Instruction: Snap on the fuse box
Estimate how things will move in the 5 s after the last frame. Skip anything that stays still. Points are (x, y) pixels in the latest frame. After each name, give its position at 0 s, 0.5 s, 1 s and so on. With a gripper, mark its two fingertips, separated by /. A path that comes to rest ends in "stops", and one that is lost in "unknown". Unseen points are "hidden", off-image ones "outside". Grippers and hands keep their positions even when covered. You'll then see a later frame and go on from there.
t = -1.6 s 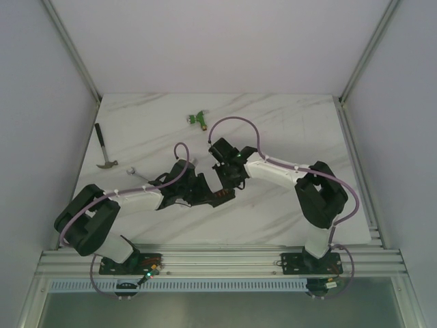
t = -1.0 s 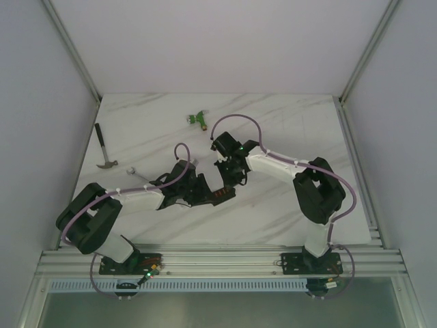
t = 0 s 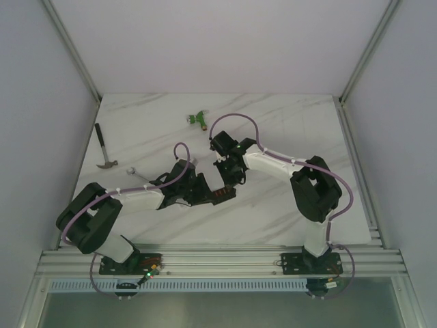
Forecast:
robot's left gripper: (209, 201)/(215, 198) (209, 201)/(216, 198) (197, 189)/(212, 192) (204, 190)/(215, 198) (208, 194)/(215, 202) (212, 191)/(221, 202) (215, 192)/(224, 203) (218, 194)/(224, 201) stops

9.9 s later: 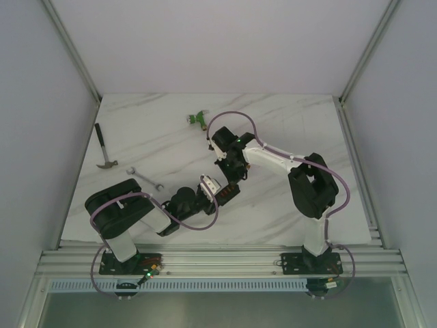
robot's left gripper: (220, 191)/(225, 199) (220, 192)/(225, 199) (218, 192)/(224, 199) (207, 177)/(221, 190) (185, 173)/(206, 179) (180, 176)/(201, 180) (182, 174)/(202, 178) (184, 174)/(204, 178) (189, 175)/(208, 179) (199, 171)/(215, 175) (199, 168)/(217, 172)
robot's right gripper: (231, 186)/(232, 186) (231, 187)/(231, 187) (230, 186)/(230, 186) (241, 161)/(250, 158) (244, 165)/(256, 163) (243, 164)/(251, 163) (245, 166)/(253, 165) (248, 166)/(255, 166) (247, 165)/(252, 165) (243, 164)/(246, 164) (241, 161)/(250, 161)

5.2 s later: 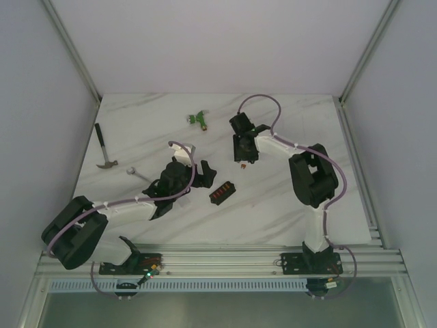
small orange blade fuse: (243, 166) (244, 166) (244, 166) (244, 165) (242, 162) (241, 159) (236, 151) (233, 154) hidden hidden hidden
robot's left gripper: (197, 167)/(215, 171) (195, 168)/(214, 171) (195, 168)/(214, 171) (194, 170)/(213, 173) (194, 170)/(213, 174) (196, 170)/(214, 173) (208, 162)/(221, 166) (226, 155)/(234, 159) (233, 155)/(236, 157) stops
robot's right gripper: (239, 161)/(248, 160) (241, 165)/(251, 164) (243, 168)/(253, 166) (240, 161)/(248, 159) (241, 166)/(247, 164) (242, 166)/(246, 164) (234, 147)/(239, 147) (232, 150)/(237, 150) (231, 153)/(235, 153) (233, 152)/(237, 153) (231, 149)/(240, 147)

